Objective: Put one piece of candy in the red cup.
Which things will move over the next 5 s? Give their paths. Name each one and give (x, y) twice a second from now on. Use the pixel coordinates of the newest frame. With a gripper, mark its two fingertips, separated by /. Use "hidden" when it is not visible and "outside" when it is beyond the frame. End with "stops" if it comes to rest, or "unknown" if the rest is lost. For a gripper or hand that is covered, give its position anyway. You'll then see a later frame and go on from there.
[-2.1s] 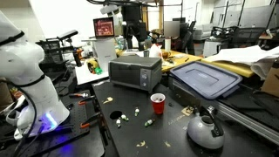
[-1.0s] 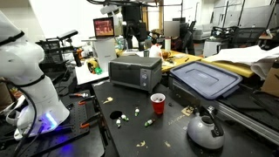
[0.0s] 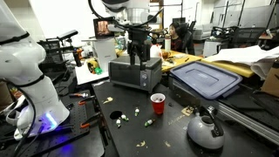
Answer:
gripper: (143, 70)/(133, 65) (144, 83)/(135, 76) (148, 95)/(138, 87) (148, 104)/(138, 95) (146, 112)/(136, 102) (145, 114)/(135, 105) (145, 114)/(135, 106) (146, 115)/(135, 106) (147, 114)/(136, 106) (148, 114)/(137, 106) (150, 115)/(139, 106)

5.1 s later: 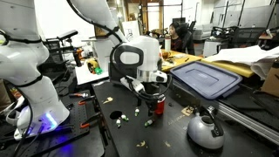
gripper: (150, 115)/(140, 106) (157, 119)/(147, 109) (157, 126)/(147, 114) (154, 128)/(145, 116) (154, 128)/(144, 116) (152, 129)/(143, 117) (153, 131)/(144, 120) (154, 131)/(144, 120) (154, 127)/(144, 117) (153, 125)/(147, 119) (152, 124)/(149, 121)

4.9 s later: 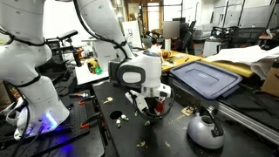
green and white wrapped candy: (149, 122) (148, 122) (145, 119) (140, 111) (140, 96) (141, 88) (144, 86) (147, 85) (149, 85) (151, 85) (155, 93)
gripper: (152, 124)/(149, 121) (150, 124)/(148, 121) (148, 121)/(145, 118) (143, 113)/(141, 111) (143, 97)/(141, 95) (143, 89)/(141, 87) (147, 86)/(145, 85) (150, 87)/(148, 86) (151, 86)/(150, 85) (153, 86)/(151, 85) (154, 86)/(151, 84)

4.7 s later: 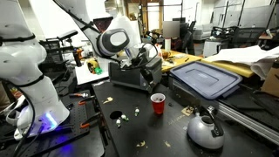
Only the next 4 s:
green and white wrapped candy: (152, 85) (157, 99) stops
gripper: (153, 86)/(152, 85) (157, 85)/(152, 82) (152, 88)/(146, 84) (151, 102)/(145, 95) (152, 105)/(146, 97) (148, 95)/(142, 87) (143, 79)/(137, 73) (135, 68)/(130, 62) (135, 68)/(129, 62)

